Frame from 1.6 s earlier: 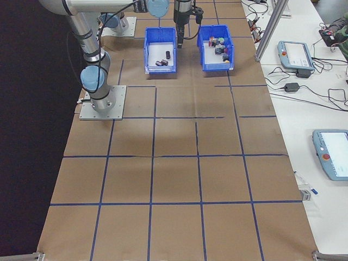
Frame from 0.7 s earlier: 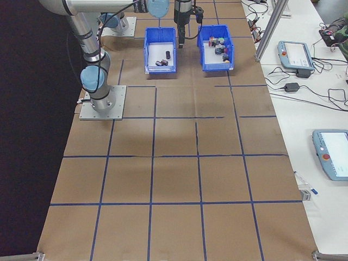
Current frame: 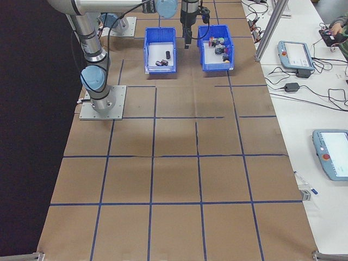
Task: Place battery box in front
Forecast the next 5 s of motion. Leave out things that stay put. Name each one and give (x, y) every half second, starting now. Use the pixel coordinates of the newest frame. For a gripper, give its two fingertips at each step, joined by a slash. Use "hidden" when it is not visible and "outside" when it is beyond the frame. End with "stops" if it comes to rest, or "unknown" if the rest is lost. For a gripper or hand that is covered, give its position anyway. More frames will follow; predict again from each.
blue bin with dark batteries: (160, 50) (160, 50) (160, 50) (160, 50) (160, 50) (160, 50) (160, 50) (161, 47) (161, 43) (166, 35) (172, 29)
blue bin with colored push buttons: (216, 48) (216, 48) (216, 48) (216, 48) (216, 48) (216, 48) (216, 48) (216, 47) (216, 47) (226, 52) (235, 58)
left gripper: outside outside outside outside (140, 36)/(155, 35) (141, 40)/(154, 39) (142, 46)/(152, 45) (143, 44)/(150, 44) (145, 37)/(149, 37) (150, 29)/(153, 29) (157, 22)/(160, 22)
right gripper: (186, 48)/(189, 41) (192, 43)/(199, 39) (197, 37)/(210, 37) (202, 31)/(219, 34) (197, 29)/(213, 29) (194, 32)/(209, 31) (193, 38)/(207, 38) (195, 40)/(205, 39) (200, 38)/(204, 38) (210, 42)/(213, 42) (218, 47)/(221, 47)

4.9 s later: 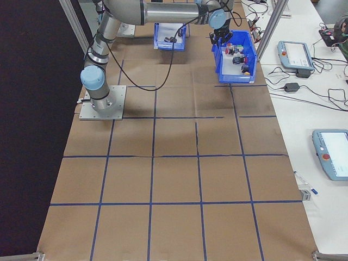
blue bin with dark batteries: (171, 29) (185, 27) (198, 26) (211, 32) (223, 43) (221, 48) (218, 52) stops
blue bin with colored push buttons: (235, 57) (232, 69) (228, 81) (217, 87) (202, 88) (199, 89) (195, 89) (184, 87) (178, 77) (172, 65) (169, 60)
left gripper: (156, 22)/(159, 22) (170, 20)/(173, 20) (184, 18)/(187, 18) (196, 26)/(199, 26) (207, 38)/(210, 38) (205, 43)/(209, 43) (201, 43)/(207, 43) (193, 22)/(205, 25) outside outside outside
right gripper: (219, 46)/(222, 46) (215, 57)/(218, 57) (212, 68)/(215, 68) (200, 73)/(203, 72) (185, 74)/(188, 74) (182, 74)/(185, 74) (178, 74)/(181, 74) (168, 72)/(171, 72) (161, 64)/(164, 64) (156, 52)/(158, 52) (153, 48)/(156, 48)

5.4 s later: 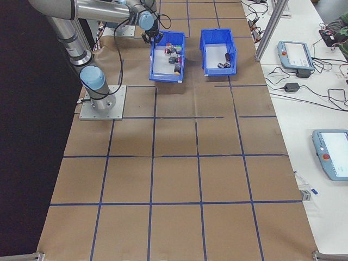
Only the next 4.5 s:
right gripper: (151, 45)/(154, 45) (151, 45)/(154, 45) (150, 43)/(156, 43) (148, 41)/(159, 41) (149, 40)/(163, 39) (163, 42)/(171, 39) (176, 45)/(179, 40) (186, 47)/(185, 40) (188, 49)/(187, 42) (189, 51)/(190, 43)

